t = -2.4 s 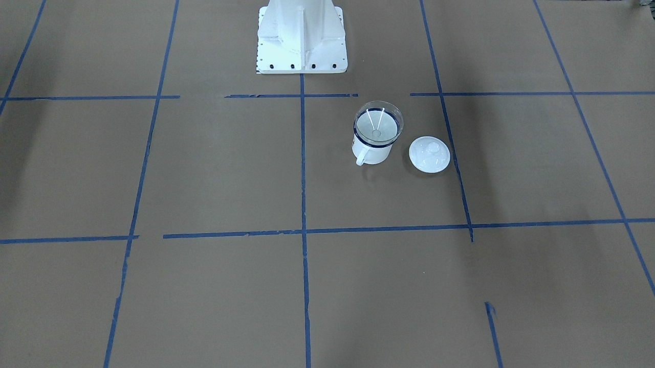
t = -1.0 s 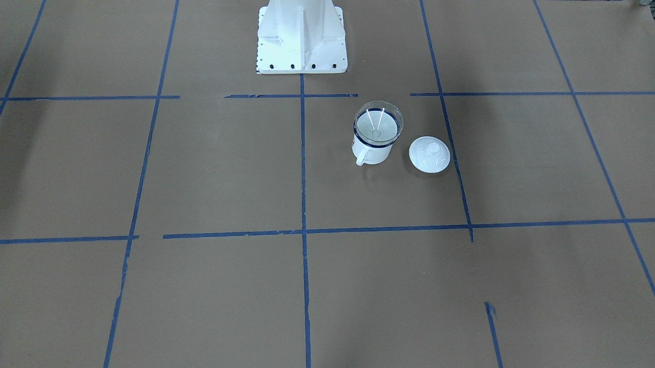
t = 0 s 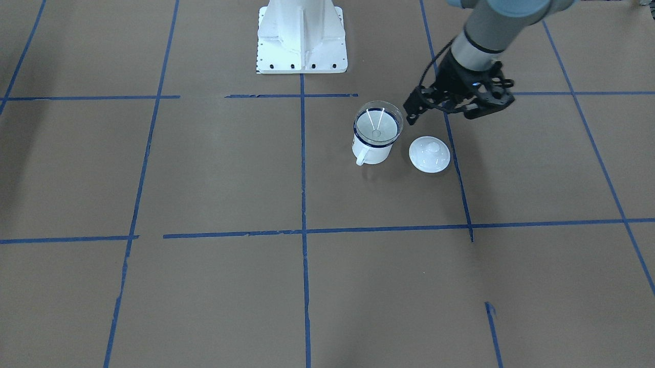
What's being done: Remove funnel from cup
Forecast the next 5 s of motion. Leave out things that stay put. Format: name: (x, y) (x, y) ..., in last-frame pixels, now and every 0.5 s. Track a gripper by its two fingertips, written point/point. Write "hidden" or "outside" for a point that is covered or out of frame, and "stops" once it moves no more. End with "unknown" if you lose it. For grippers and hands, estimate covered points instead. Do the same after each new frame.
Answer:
clear plastic funnel: (378, 125) (378, 125) (378, 125) (378, 125) (377, 122) (380, 118) (390, 138) (409, 194) (429, 249) (430, 273) (424, 285)
robot's left gripper: (446, 113)/(413, 123) (387, 108)/(352, 118) (376, 118)/(344, 127) (368, 122)/(345, 128) (357, 124)/(355, 125) (358, 120)/(356, 121) (367, 121)/(366, 122) (408, 159)/(407, 160) (419, 247)/(418, 247) (435, 297)/(434, 297) (424, 301)/(423, 302)

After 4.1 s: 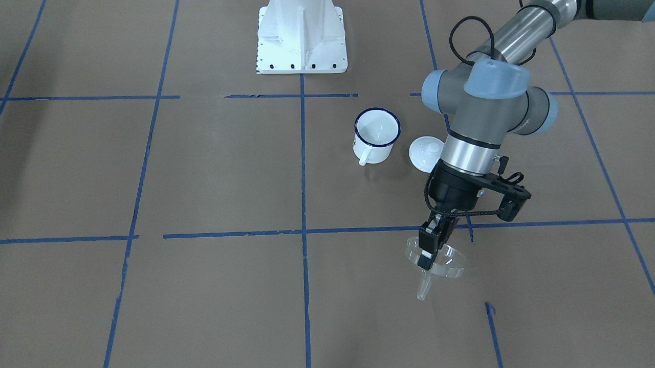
clear plastic funnel: (434, 264) (428, 276) (422, 288) (422, 273) (423, 258) stops
robot's left gripper: (424, 264)/(423, 265) (435, 303)/(435, 304) (418, 294)/(418, 295) (421, 261)/(420, 262) (418, 258)/(418, 259) (420, 253)/(415, 258) (446, 199)/(427, 209) (468, 161)/(445, 175) (455, 155)/(432, 170) (436, 144)/(413, 156) (432, 142)/(414, 152)

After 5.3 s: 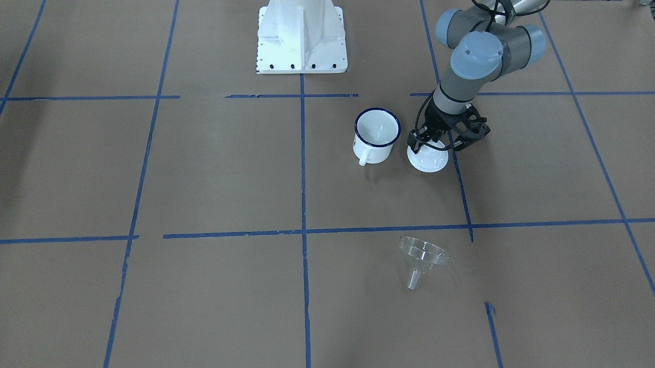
round white lid: (428, 154) (427, 155) (427, 155) (422, 152) (409, 141) (395, 130) (385, 124) (382, 124) stops
robot's left gripper: (432, 141)/(414, 151) (435, 143)/(417, 152) (432, 146)/(422, 152) (435, 142)/(425, 148) (428, 125)/(418, 131) (403, 113)/(392, 120) (389, 112)/(378, 119) (384, 112)/(373, 118) (383, 112)/(373, 118) (389, 109)/(369, 121) (395, 102)/(366, 119)

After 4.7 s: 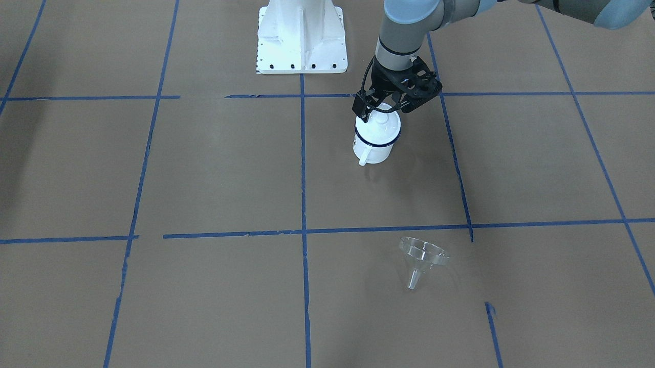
robot's left gripper: (393, 104)/(366, 120) (396, 102)/(366, 119) (390, 98)/(360, 114) (390, 98)/(360, 113) (394, 99)/(364, 114) (393, 98)/(362, 112) (391, 101)/(360, 114) (391, 110)/(359, 121) (392, 115)/(361, 126) (394, 119)/(363, 131) (404, 118)/(372, 129)

